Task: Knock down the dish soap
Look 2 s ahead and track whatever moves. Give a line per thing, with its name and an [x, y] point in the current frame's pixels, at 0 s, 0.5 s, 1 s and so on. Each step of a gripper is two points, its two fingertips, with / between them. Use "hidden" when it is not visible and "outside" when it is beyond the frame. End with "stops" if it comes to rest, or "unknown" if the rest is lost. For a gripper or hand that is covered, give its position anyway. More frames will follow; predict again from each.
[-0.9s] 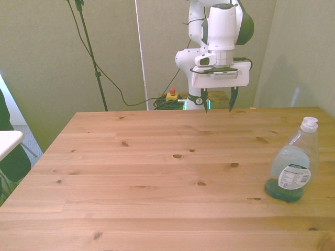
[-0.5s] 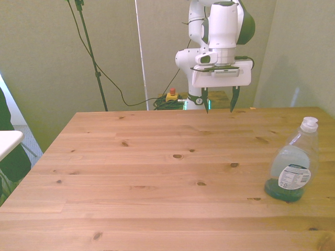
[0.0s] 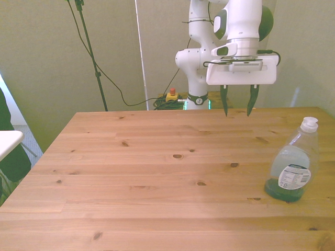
clear dish soap bottle: [294, 165] [294, 165] [296, 189] [298, 214] [299, 228]
robot gripper: [227, 116]/[248, 116] [254, 136]/[265, 136] [269, 154]/[277, 154] [283, 171]/[288, 171] [292, 181]/[295, 181]

